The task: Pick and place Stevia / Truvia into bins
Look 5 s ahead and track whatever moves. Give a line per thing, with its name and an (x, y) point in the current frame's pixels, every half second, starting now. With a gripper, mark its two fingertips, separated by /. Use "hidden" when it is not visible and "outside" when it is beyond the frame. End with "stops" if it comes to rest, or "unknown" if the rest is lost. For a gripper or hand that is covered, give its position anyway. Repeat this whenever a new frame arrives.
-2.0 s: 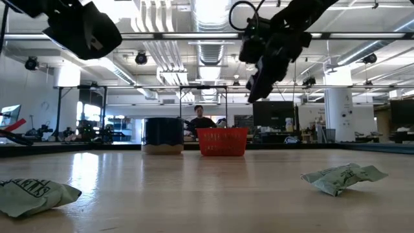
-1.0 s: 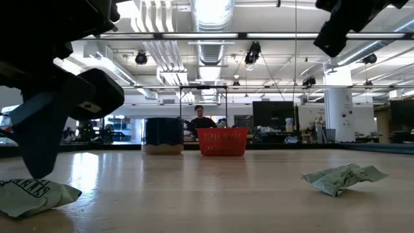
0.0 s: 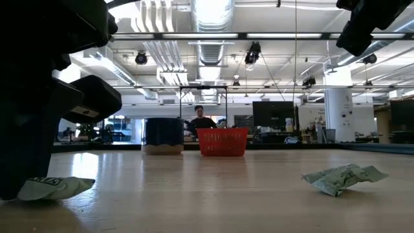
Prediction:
pale green sweetener packet: (49, 188) (143, 126) (175, 112) (191, 110) hidden hidden hidden hidden hidden hidden hidden
robot's left gripper: (16, 228)/(3, 232) (133, 136)/(133, 136) (197, 88)/(197, 88) (184, 110)/(184, 110) (211, 89)/(211, 89) (211, 103)/(214, 105) (184, 92)/(186, 90) (167, 91)/(168, 89) (166, 95)/(167, 93) (169, 93)/(170, 91) (170, 92)/(171, 90)
robot's right gripper: (343, 36)/(338, 45) (343, 37)/(338, 45) (345, 50)/(340, 59) (335, 76)/(332, 85) (325, 63)/(321, 73) (317, 55)/(314, 66) (342, 65)/(329, 77) outside outside outside outside

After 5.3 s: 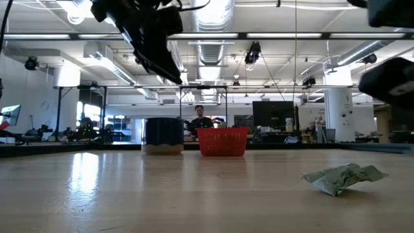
pale green sweetener packet: hidden (290, 94) (239, 107) (231, 113) hidden hidden hidden hidden hidden hidden hidden
crumpled green sweetener packet: (343, 178) (343, 178) (343, 178) (343, 178) (343, 178) (343, 178) (343, 178) (323, 175) (278, 123) (249, 111) (228, 120)
robot's left gripper: (179, 84)/(178, 78) (185, 69)/(181, 62) (161, 84)/(154, 76) (142, 103)/(133, 95) (158, 73)/(156, 57) (240, 50)/(243, 28) (326, 146)/(347, 141) (304, 183)/(314, 185) (285, 138)/(285, 138) (221, 91)/(221, 91) (221, 101)/(223, 100)
robot's right gripper: outside (290, 99)/(290, 99) (243, 106)/(243, 106) (232, 113)/(233, 113) (237, 86)/(234, 97) (326, 108)/(317, 114) (338, 77)/(332, 84) (328, 60)/(323, 66) (327, 69)/(323, 75) (324, 73)/(321, 78) (320, 83)/(317, 88)

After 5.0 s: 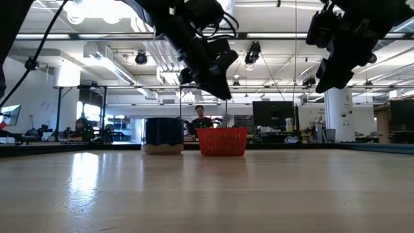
robot's left gripper: (222, 99)/(225, 99) (222, 67)/(228, 62) (170, 36)/(172, 28) (131, 38)/(129, 28) (119, 42)/(116, 31) (109, 37)/(104, 25) (108, 58)/(103, 46) (108, 75)/(102, 64) (109, 85)/(104, 75) (109, 92)/(104, 83) (108, 96)/(104, 87)
robot's right gripper: (321, 85)/(318, 90) (301, 58)/(297, 65) (310, 10)/(307, 17) (312, 3)/(309, 11) (320, 0)/(316, 8) outside (336, 12)/(331, 19) (332, 45)/(327, 52) (331, 57)/(326, 63) stops

